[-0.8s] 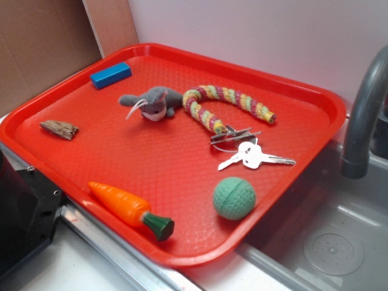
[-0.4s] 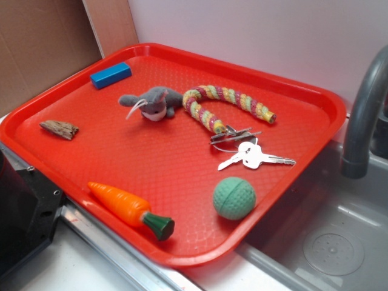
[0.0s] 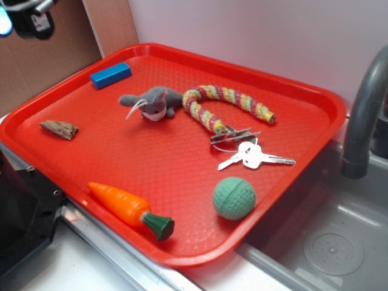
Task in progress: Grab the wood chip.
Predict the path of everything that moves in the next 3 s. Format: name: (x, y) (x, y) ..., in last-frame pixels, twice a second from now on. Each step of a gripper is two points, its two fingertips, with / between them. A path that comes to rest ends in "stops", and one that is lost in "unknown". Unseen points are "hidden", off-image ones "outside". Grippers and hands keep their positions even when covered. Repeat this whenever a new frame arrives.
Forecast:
brown wood chip: (60, 129) (60, 129) (60, 129) (62, 129) (61, 131) (42, 91) (26, 49)
robot's right gripper: (14, 37)/(48, 40) (11, 80)/(58, 81) (18, 115)/(64, 102) (39, 132)/(81, 119) (53, 134)/(81, 126) (50, 94)/(72, 91) (48, 6)/(62, 6)

